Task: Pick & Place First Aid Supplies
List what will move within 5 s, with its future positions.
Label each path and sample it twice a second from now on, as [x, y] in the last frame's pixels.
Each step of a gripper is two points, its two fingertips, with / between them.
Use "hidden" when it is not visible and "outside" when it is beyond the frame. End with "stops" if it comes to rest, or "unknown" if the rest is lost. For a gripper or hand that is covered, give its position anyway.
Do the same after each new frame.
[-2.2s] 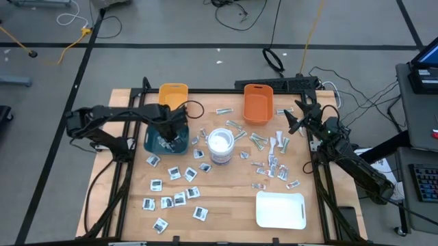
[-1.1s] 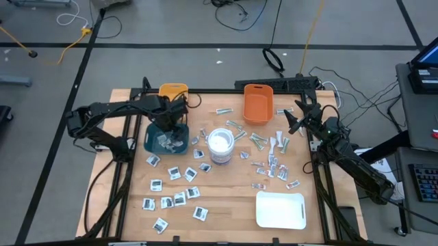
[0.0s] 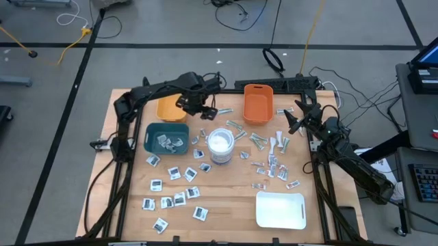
small white sachet: [203, 133] [203, 133] [203, 133] [203, 133] [203, 128] hidden hidden [167, 136] [167, 138] stops
robot's left gripper: [194, 116]/[203, 120] [197, 126]/[205, 130] [199, 129]/[207, 133] [204, 132]/[204, 132] [203, 127]/[203, 127] [199, 121]/[199, 121] [177, 129]/[177, 129] [170, 135]/[170, 135] [169, 136]/[169, 136] [167, 135]/[173, 140] [166, 130]/[172, 138]

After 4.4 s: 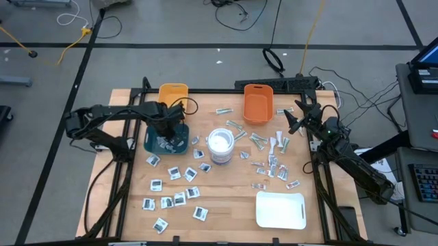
robot's left gripper: [168, 137]/[172, 140] [167, 130]/[174, 138] [169, 124]/[173, 135] [190, 115]/[196, 124] [197, 123]/[206, 130] [204, 132]/[214, 137] [204, 136]/[214, 139] [204, 136]/[211, 138] [206, 135]/[207, 135] [205, 132]/[206, 132] [206, 129]/[206, 129]

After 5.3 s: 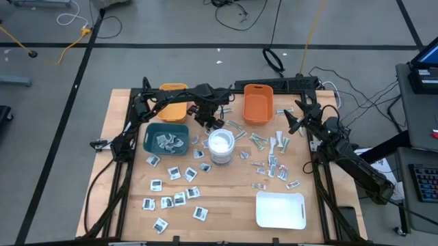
small white sachet: [208, 133] [208, 133] [208, 129] [208, 123] [205, 115] [186, 126] [175, 132] [163, 138] stops
robot's left gripper: [203, 127]/[208, 129] [204, 128]/[210, 132] [208, 130]/[208, 130] [205, 120]/[206, 120] [204, 113]/[204, 113] [188, 124]/[188, 124] [164, 136]/[164, 136] [162, 141]/[163, 141] [160, 138]/[167, 142] [162, 127]/[169, 132] [183, 114]/[190, 120]

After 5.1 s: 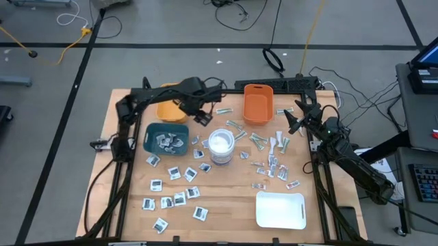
small white sachet: [195, 140] [195, 140] [195, 140] [195, 140] [200, 140] [201, 131] [193, 125] [172, 136] [168, 141] stops
robot's left gripper: [187, 114]/[194, 120] [192, 122]/[199, 126] [195, 133]/[202, 136] [195, 137]/[202, 139] [201, 139]/[201, 139] [202, 130]/[202, 130] [198, 123]/[198, 123] [177, 133]/[177, 133] [175, 140]/[175, 140] [174, 139]/[176, 142] [173, 129]/[182, 133]

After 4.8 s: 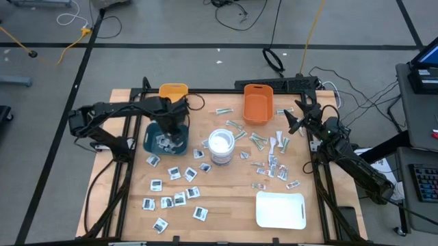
small white sachet: [207, 143] [207, 143] [207, 143] [207, 143] [207, 143] [207, 139] [207, 132] [201, 130] [187, 134] [173, 139] [164, 142]
robot's left gripper: [172, 132]/[178, 138] [176, 130]/[186, 131] [193, 131]/[203, 133] [200, 137]/[211, 138] [203, 142]/[213, 144] [208, 142]/[210, 143] [208, 133]/[209, 133] [208, 123]/[208, 123] [187, 128]/[187, 128] [172, 135]/[172, 135] [170, 138]/[172, 140]

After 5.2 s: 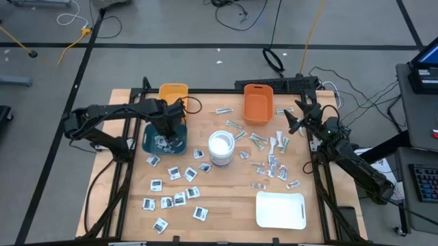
small white sachet: [198, 154] [198, 154] [198, 154] [198, 154] [198, 154] [198, 154] [197, 155] [195, 154] [185, 149] [175, 145] [169, 144]
robot's left gripper: [169, 135]/[173, 141] [182, 132]/[178, 146] [194, 135]/[191, 148] [198, 141]/[196, 154] [201, 144]/[199, 156] [202, 144]/[200, 156] [203, 148]/[201, 156] [201, 154]/[201, 155] [198, 143]/[198, 143] [181, 135]/[181, 135] [174, 143]/[174, 144]

